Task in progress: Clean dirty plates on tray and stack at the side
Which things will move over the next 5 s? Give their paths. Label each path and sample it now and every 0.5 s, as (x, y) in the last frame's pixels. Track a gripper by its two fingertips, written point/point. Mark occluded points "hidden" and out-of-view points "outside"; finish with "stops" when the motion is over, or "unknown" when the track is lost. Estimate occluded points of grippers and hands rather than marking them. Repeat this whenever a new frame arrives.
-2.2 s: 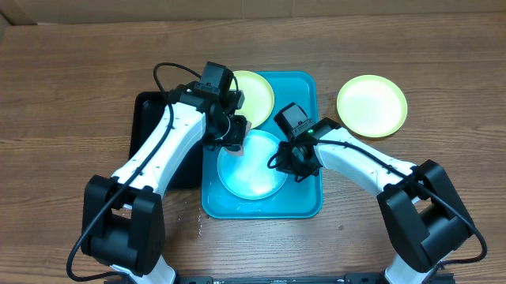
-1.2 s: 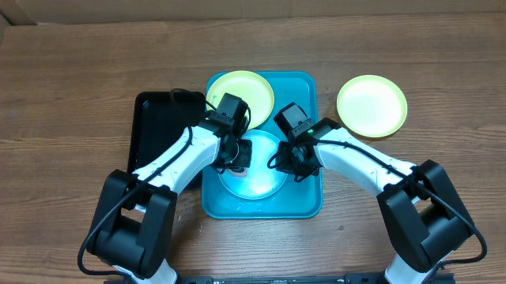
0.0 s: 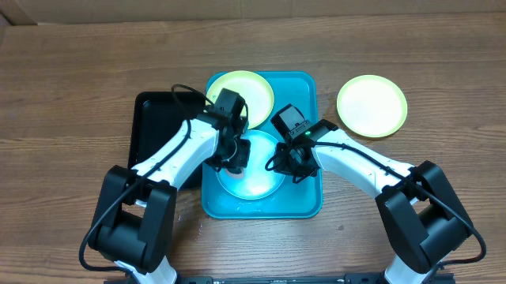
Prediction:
light blue plate: (250, 164) (250, 164) (250, 164) (250, 164) (250, 164) (250, 164) (250, 164) (250, 165) (252, 164) (245, 154) (211, 131)
green and pink sponge: (236, 163) (240, 154) (215, 143) (177, 152) (175, 159) stops
robot's left gripper: (237, 164)/(237, 164) (252, 166)/(252, 166) (198, 132)/(198, 132) (174, 158)/(175, 157) (146, 123)/(187, 117) (96, 112)/(141, 94) (89, 118)/(134, 98) stops
robot's right gripper: (286, 170)/(287, 170) (287, 170)/(287, 170) (286, 170)/(287, 170) (286, 169)/(287, 169) (282, 168)/(290, 170) (285, 169)/(286, 169) (286, 169)/(286, 169) (285, 170)/(285, 170) (292, 176)/(292, 176) (287, 158)/(287, 158) (251, 139)/(251, 139)

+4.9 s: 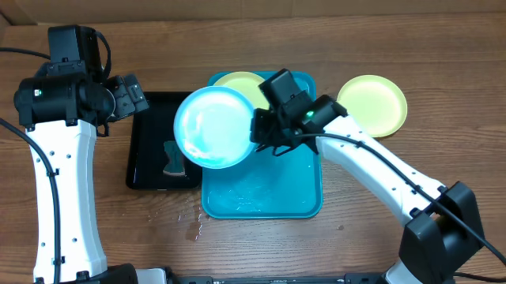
light blue plate: (215, 127) (212, 142) (221, 160) (223, 159) (220, 144) (198, 123) (168, 119) (153, 101) (141, 95) (142, 92) (143, 90)
robot's right gripper: (255, 135)/(255, 135) (253, 150)/(253, 150) (261, 169)/(261, 169) (268, 181)/(268, 181) (261, 152)/(261, 152) (241, 130)/(241, 130) (211, 124)/(212, 124) (192, 95)/(192, 94) (179, 88)/(179, 88) (185, 85)/(185, 85) (187, 85)/(188, 85)

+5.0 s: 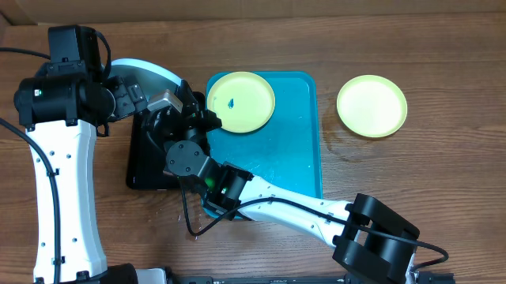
light blue plate: (143, 90) (143, 90) (160, 90) (187, 91) (273, 68) (353, 78) (370, 94) (372, 105) stops
robot's right gripper: (187, 85)/(188, 85) (188, 85)/(188, 85) (195, 85)/(195, 85) (228, 90)/(228, 90) (308, 75)/(308, 75) (391, 101)/(391, 101) (399, 115)/(399, 115) (391, 109)/(408, 126) (329, 101)/(349, 112) (263, 93)/(288, 95) (265, 100)/(283, 101)

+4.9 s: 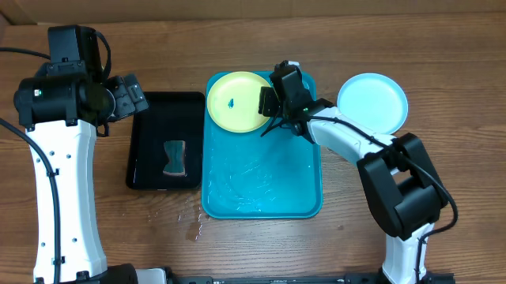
yellow plate: (241, 102) (246, 109) (250, 115) (261, 133) (260, 138) (258, 143) stops
robot's left gripper: (89, 118)/(134, 99) (89, 118)/(134, 99) (89, 118)/(134, 99) (89, 118)/(134, 99) (89, 118)/(134, 99) (89, 118)/(134, 99) (89, 118)/(134, 99) (89, 118)/(134, 99) (81, 101)/(126, 81) (103, 106)/(146, 86) (156, 142)/(187, 132)
robot's right gripper: (263, 97)/(284, 98) (273, 105)/(279, 105) (282, 112)/(282, 112) (297, 137)/(298, 137) (285, 148)/(298, 150) (289, 149)/(298, 150) (290, 149)/(297, 150) (291, 147)/(297, 149) (293, 151)/(297, 152) stops

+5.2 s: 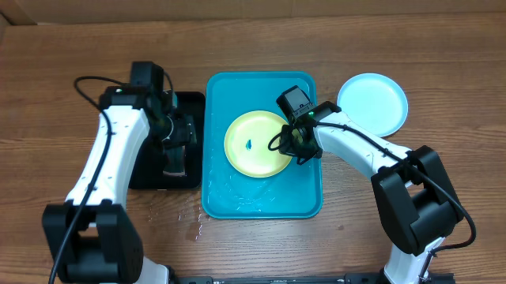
green and pink sponge: (175, 159) (175, 159) (175, 159) (176, 159) (178, 151) (179, 143) (181, 141) (182, 140) (181, 144) (180, 143) (178, 139)
robot's left gripper: (167, 146)/(194, 139) (167, 150)/(191, 145) (165, 156)/(185, 151) (175, 161)/(175, 160) (165, 134)/(165, 134) (176, 140)/(176, 140) (178, 142)/(189, 140) (179, 142)/(186, 141) (183, 144)/(183, 144) (172, 135)/(172, 135) (171, 133)/(171, 133)

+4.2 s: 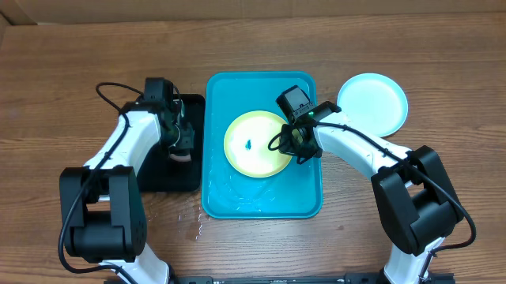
green and pink sponge: (180, 146) (179, 142) (178, 137) (178, 133) (180, 120) (220, 126) (235, 134) (238, 140) (237, 146) stops
robot's left gripper: (181, 147)/(181, 147) (170, 134)/(170, 134) (172, 134)/(173, 134) (174, 132)/(175, 132) (173, 122)/(173, 122) (221, 124)/(221, 124) (245, 141)/(245, 141) (237, 141)/(238, 141) (232, 144)/(239, 144) (232, 144)/(239, 144) (230, 148)/(238, 148)
robot's right gripper: (295, 150)/(295, 150) (295, 150)/(295, 150) (294, 150)/(295, 150) (293, 148)/(293, 148) (291, 147)/(291, 147) (283, 152)/(283, 152) stops

